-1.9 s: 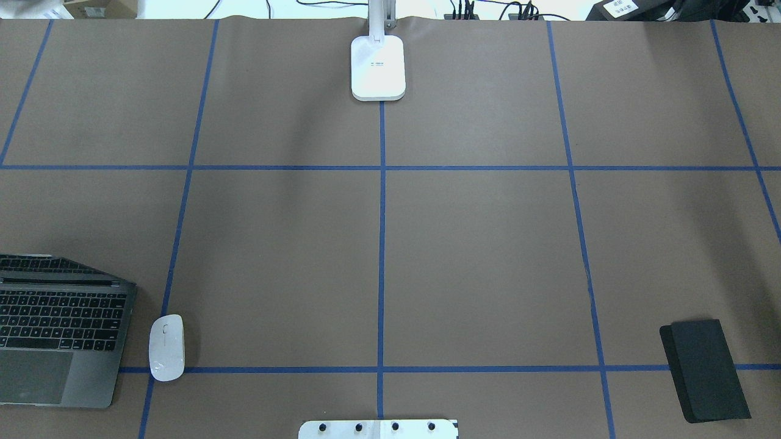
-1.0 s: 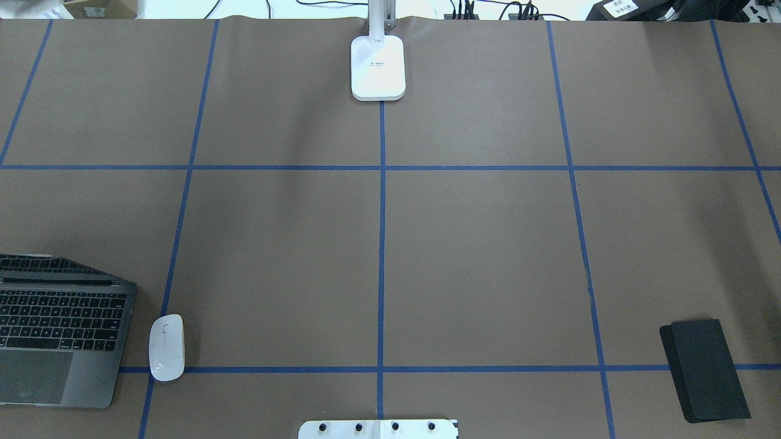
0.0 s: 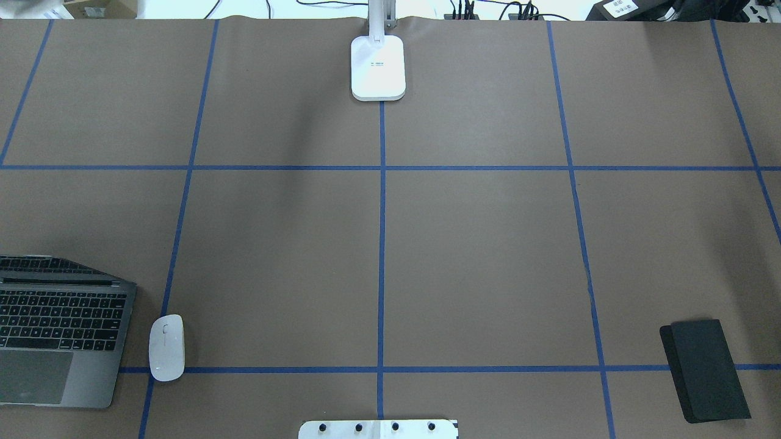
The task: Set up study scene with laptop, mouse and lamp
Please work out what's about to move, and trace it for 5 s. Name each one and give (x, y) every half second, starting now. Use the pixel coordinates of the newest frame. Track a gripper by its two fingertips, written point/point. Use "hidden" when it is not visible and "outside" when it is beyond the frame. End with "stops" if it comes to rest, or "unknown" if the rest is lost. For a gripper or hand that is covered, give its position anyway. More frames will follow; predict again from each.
grey open laptop: (51, 330) (51, 330) (51, 330) (51, 330) (49, 334) (55, 324) (92, 277) (138, 232) (200, 194) (263, 159) (309, 136)
robot's left gripper: outside outside outside outside/(6, 235) outside/(1, 253) (1, 258)/(4, 255) (23, 209)/(26, 206) (85, 139)/(87, 135) (177, 112)/(179, 109) (253, 74)/(253, 71) (296, 66)/(296, 63)

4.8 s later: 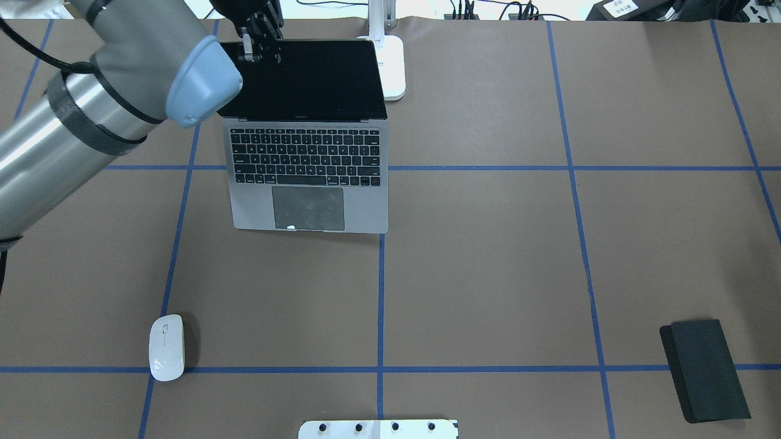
grey open laptop: (305, 135) (317, 139) (328, 141) (329, 141) (329, 141) (330, 135) (330, 130) stops
robot's left gripper: (285, 67)/(285, 64) (311, 64)/(311, 61) (331, 83)/(332, 80) (342, 103)/(342, 100) (337, 94)/(337, 91) (334, 84)/(334, 80) (331, 85)/(332, 58) (280, 111)/(294, 60) (165, 149)/(201, 102) (91, 161)/(136, 127) (61, 184)/(106, 164)

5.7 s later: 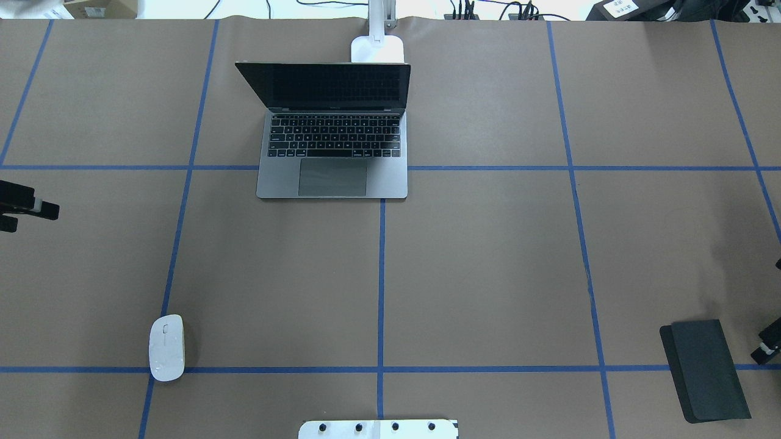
black mouse pad: (705, 371) (705, 371) (705, 371) (705, 371) (699, 371) (689, 352) (672, 293) (640, 232) (594, 184) (551, 167) (517, 164)
robot's left gripper: (18, 225)/(57, 214) (7, 236)/(44, 226) (3, 239)/(40, 229) (2, 240)/(38, 231) (2, 240)/(38, 231) outside/(33, 235) outside/(15, 238) outside/(3, 239) outside outside outside
robot's right gripper: (760, 363)/outside (728, 370)/(762, 368) (717, 374)/(751, 371) (715, 376)/(749, 375) (725, 380)/(731, 380) (721, 367)/(722, 367) (698, 307)/(699, 307) (656, 244)/(656, 244) (602, 191)/(603, 191) (559, 182)/(560, 182) (515, 187)/(516, 187)

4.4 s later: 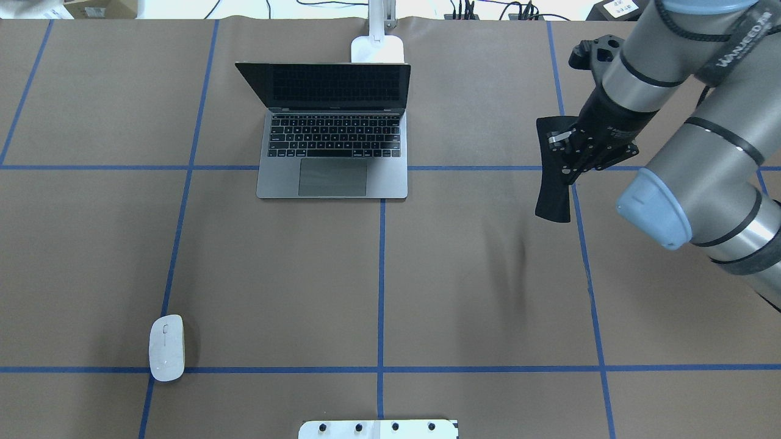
black mouse pad: (556, 167) (522, 165) (488, 163) (461, 201) stops
robot's left gripper: outside outside outside outside outside outside (19, 283)/(65, 262) (108, 296)/(159, 277) (145, 326)/(197, 313) (139, 352)/(192, 342) (135, 355)/(188, 347)
robot's right gripper: (564, 181)/(565, 181) (522, 189)/(523, 189) (488, 175)/(489, 175) (470, 169)/(490, 169) (465, 172)/(518, 171) (513, 193)/(565, 192) (573, 223)/(627, 217) (595, 237)/(650, 228) (604, 242)/(658, 233) stops

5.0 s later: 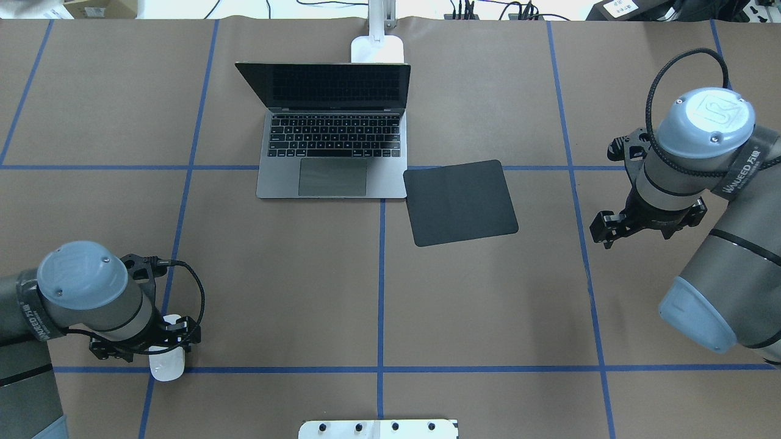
white computer mouse: (167, 348) (168, 347) (170, 347) (182, 338) (227, 305) (298, 271) (360, 242) (418, 211) (448, 204) (451, 217) hidden
robot's left gripper: (135, 355)/(188, 347) (140, 352)/(190, 344) (152, 352)/(185, 346) (161, 348)/(195, 342) (217, 305)/(251, 299) (285, 273)/(320, 267) (345, 243)/(380, 237) (407, 211)/(440, 203) (435, 199)/(465, 190) (435, 219)/(463, 212) (433, 226)/(461, 219)
robot's right gripper: (609, 244)/(664, 235) (610, 244)/(664, 235) (610, 243)/(665, 234) (624, 236)/(679, 225) (683, 205)/(739, 189) (753, 178)/outside (775, 176)/outside outside outside outside outside

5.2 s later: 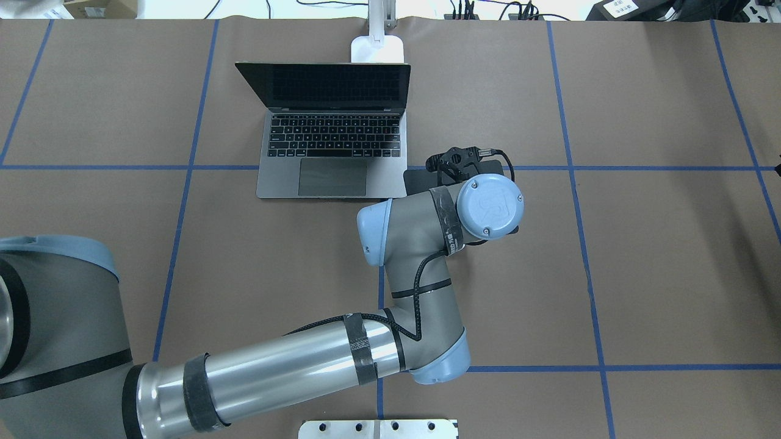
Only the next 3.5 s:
robot's left gripper: (431, 220)/(472, 212) (382, 208)/(433, 201) (265, 193)/(320, 191) (146, 164)/(201, 169) (26, 135)/(83, 146) outside/(0, 139) outside outside

